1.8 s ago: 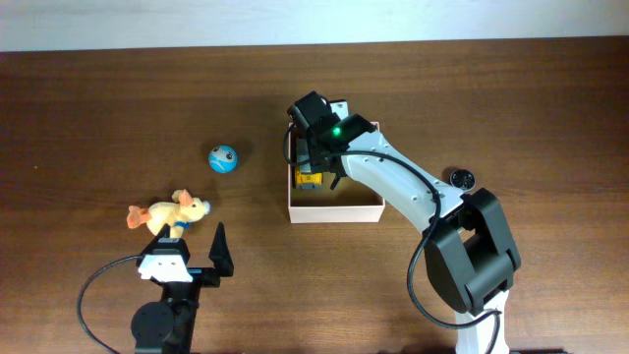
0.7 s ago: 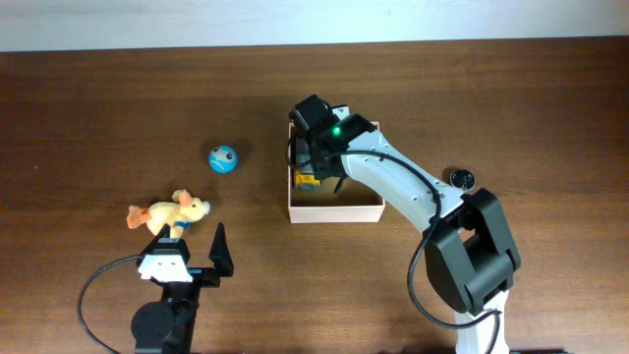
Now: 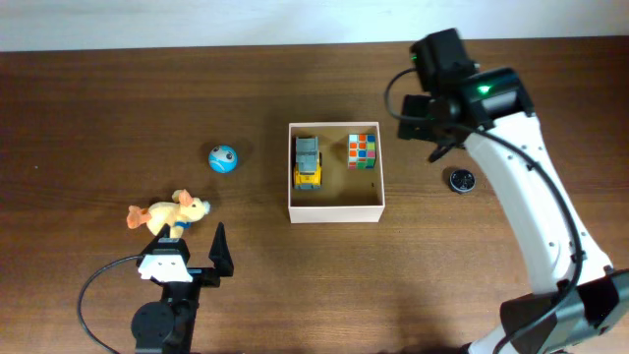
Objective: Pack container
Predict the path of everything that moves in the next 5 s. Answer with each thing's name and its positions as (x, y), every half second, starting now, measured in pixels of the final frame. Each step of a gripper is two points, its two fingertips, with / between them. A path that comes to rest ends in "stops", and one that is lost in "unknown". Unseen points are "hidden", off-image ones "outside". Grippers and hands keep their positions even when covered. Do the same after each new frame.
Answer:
robot's right gripper: (413, 125)/(461, 133) (433, 166)/(478, 178) (424, 181)/(466, 186) (433, 171)/(476, 176) (438, 180)/(480, 187) (456, 179)/(483, 186) (457, 178)/(477, 183) (454, 176)/(474, 180) (450, 137)/(470, 141) (395, 115)/(416, 113) (326, 139)/(347, 131)

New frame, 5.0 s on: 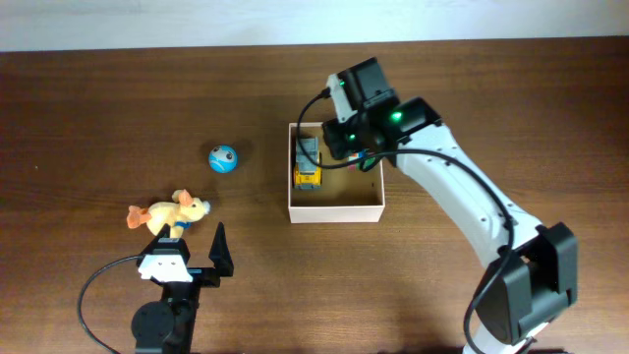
robot's right gripper: (326, 139)/(347, 131) (322, 144)/(341, 137) (323, 150)/(343, 144) (324, 154)/(342, 148) (322, 153)/(344, 146) (320, 150)/(345, 142) (321, 154)/(346, 146) (316, 160)/(336, 155) (319, 165)/(336, 162) (319, 158)/(337, 155) (330, 178)/(348, 175)

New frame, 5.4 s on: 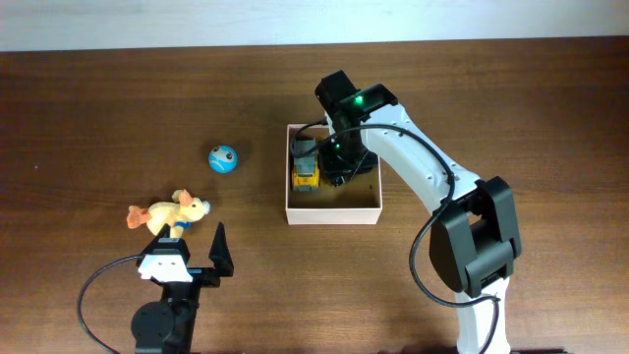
white cardboard box: (334, 174) (334, 174) (334, 174) (335, 171) (336, 168) (336, 166) (341, 163) (346, 162) stops
yellow and grey toy truck: (306, 165) (306, 165) (306, 165) (306, 163) (306, 161) (306, 160) (311, 158) (314, 156) stops
small black round object: (334, 174) hidden hidden hidden hidden hidden hidden (337, 153) stops
Rubik's cube: (361, 153) hidden hidden hidden hidden hidden hidden (366, 140) stops
robot's right gripper: (328, 175)/(347, 172) (332, 186)/(350, 183) (330, 189)/(348, 186) (326, 178)/(343, 175) (325, 173)/(339, 171) (324, 163)/(338, 161) (333, 147)/(347, 146) (331, 142)/(348, 142) (323, 118)/(345, 118) (326, 121)/(348, 121) (341, 100)/(370, 99)

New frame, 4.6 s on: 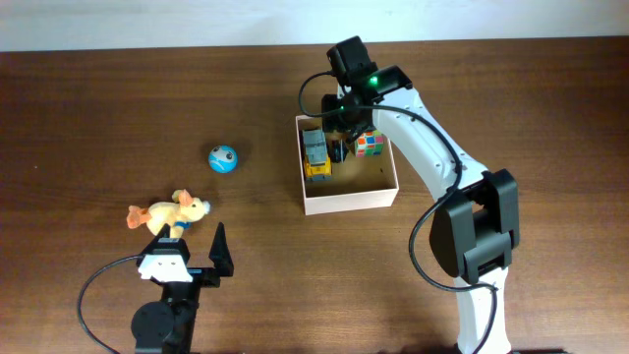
robot's left gripper: (169, 226)/(219, 225) (169, 226)/(219, 225) (170, 226)/(219, 225) (169, 226)/(219, 225) (170, 226)/(220, 225) (184, 223)/(233, 228) (177, 190)/(229, 194) (214, 179)/(257, 182) (168, 203)/(216, 192) (135, 204)/(183, 193) (154, 212)/(191, 205)
robot's right gripper: (327, 121)/(349, 121) (357, 98)/(387, 98) (422, 101)/(473, 108) (500, 113)/(543, 140) (511, 114)/(554, 144) stops

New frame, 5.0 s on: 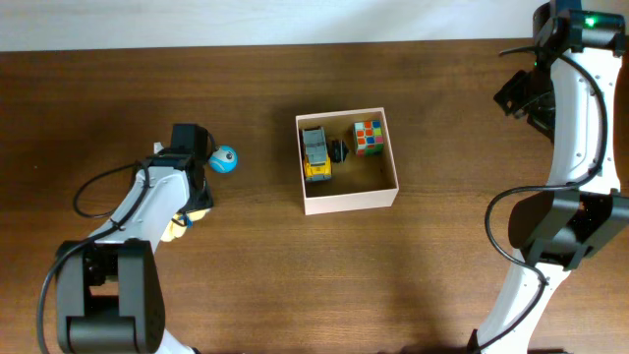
yellow plush duck: (172, 214) (179, 218) (195, 215) (196, 216) (196, 216) (196, 216) (195, 219) (195, 220) (202, 195) (263, 167) (321, 168)
robot's left gripper: (154, 212)/(191, 205) (171, 212)/(189, 208) (190, 198)/(208, 193) (189, 196)/(209, 192) (189, 189)/(213, 189) (199, 192)/(224, 195) (208, 199)/(219, 200) (209, 202)/(216, 203) (210, 170)/(216, 170) (282, 139)/(287, 139) (344, 147)/(349, 149)

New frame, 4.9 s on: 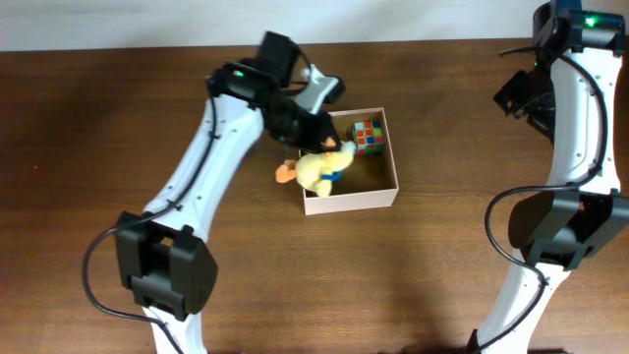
yellow plush duck: (318, 168) (331, 169) (344, 169) (353, 173) (359, 174) stops
robot's left gripper: (337, 145)/(341, 146) (379, 139)/(384, 143) (370, 146)/(375, 150) (360, 150)/(381, 162) (361, 143)/(383, 156) (281, 117)/(308, 125) (208, 132)/(239, 130) (216, 158)/(245, 156) (211, 157)/(240, 156) (216, 166)/(244, 164) (219, 160)/(243, 159)

